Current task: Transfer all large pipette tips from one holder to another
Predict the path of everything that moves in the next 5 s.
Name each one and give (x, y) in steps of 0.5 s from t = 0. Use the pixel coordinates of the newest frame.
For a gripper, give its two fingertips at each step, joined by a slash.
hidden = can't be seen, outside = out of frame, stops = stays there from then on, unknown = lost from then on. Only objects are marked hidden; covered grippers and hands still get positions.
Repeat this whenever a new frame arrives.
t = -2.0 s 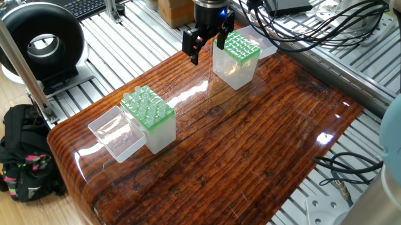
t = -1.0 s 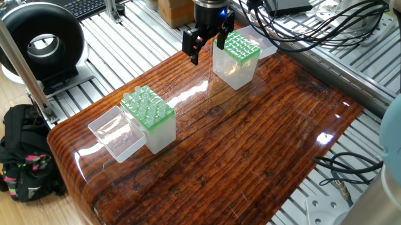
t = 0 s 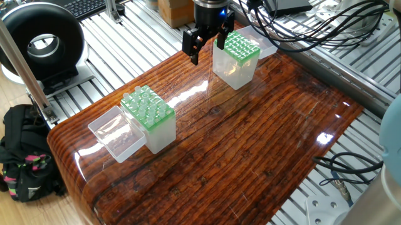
gripper: (205, 59)/(205, 59) (193, 48)/(194, 48) (192, 49)/(193, 49) (196, 57)/(196, 57) (194, 63)/(194, 63) (200, 62)/(200, 62) (183, 55)/(183, 54) (199, 68)/(200, 68) (208, 71)/(208, 71) (198, 74)/(198, 74) (196, 76)/(197, 76)

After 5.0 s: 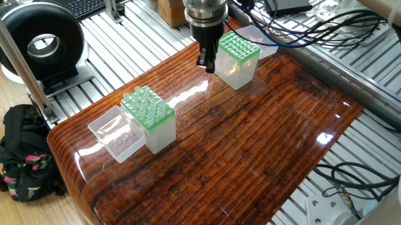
gripper: (209, 72)/(209, 72) (199, 72)/(199, 71) (197, 77)/(197, 76) (195, 77)/(196, 76) (195, 77)/(195, 77) (203, 74)/(203, 74) (188, 77)/(188, 77) (170, 77)/(170, 76) (157, 87)/(160, 82) (159, 93)/(163, 88) (156, 97)/(162, 88)

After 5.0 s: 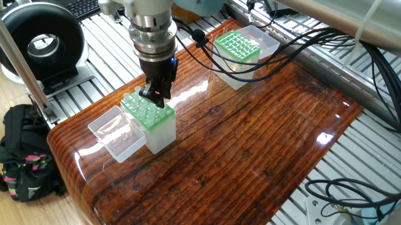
gripper: (160, 106)/(166, 97) (160, 107)/(167, 98) (161, 107)/(167, 98) (163, 107)/(169, 97) stops

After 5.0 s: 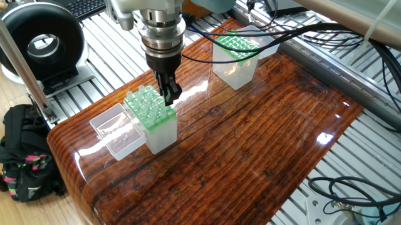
gripper: (168, 105)/(163, 94) (166, 108)/(160, 97) (169, 109)/(162, 98) (168, 110)/(162, 100) (170, 111)/(164, 101) stops

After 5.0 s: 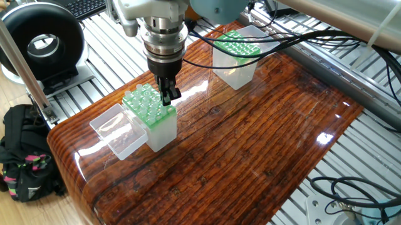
large translucent pipette tip: (167, 114) (167, 114) (168, 101) (168, 101) (166, 93) (163, 92) (161, 89) (160, 89) (160, 88) stops
gripper: (166, 102)/(165, 102) (168, 94)/(168, 94) (167, 90)/(167, 90) (166, 85)/(165, 85) (165, 82)/(165, 81) (165, 79)/(165, 79) (162, 78)/(161, 78) (160, 76)/(160, 75) stops

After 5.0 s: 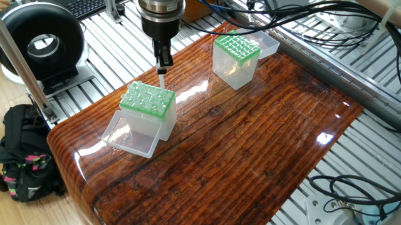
large translucent pipette tip: (162, 86) (162, 86) (162, 86) (166, 85) (166, 78) (164, 72) (164, 70) (164, 64) (164, 64) (172, 53) (184, 35)
gripper: (161, 72)/(161, 71) (164, 69)/(164, 69) (165, 70)/(165, 70) (166, 69)/(166, 69) (165, 66)/(165, 66) (163, 61)/(163, 61) (162, 55)/(162, 55) (162, 48)/(162, 48) (165, 34)/(165, 33) (175, 16)/(175, 16) (184, 16)/(184, 16)

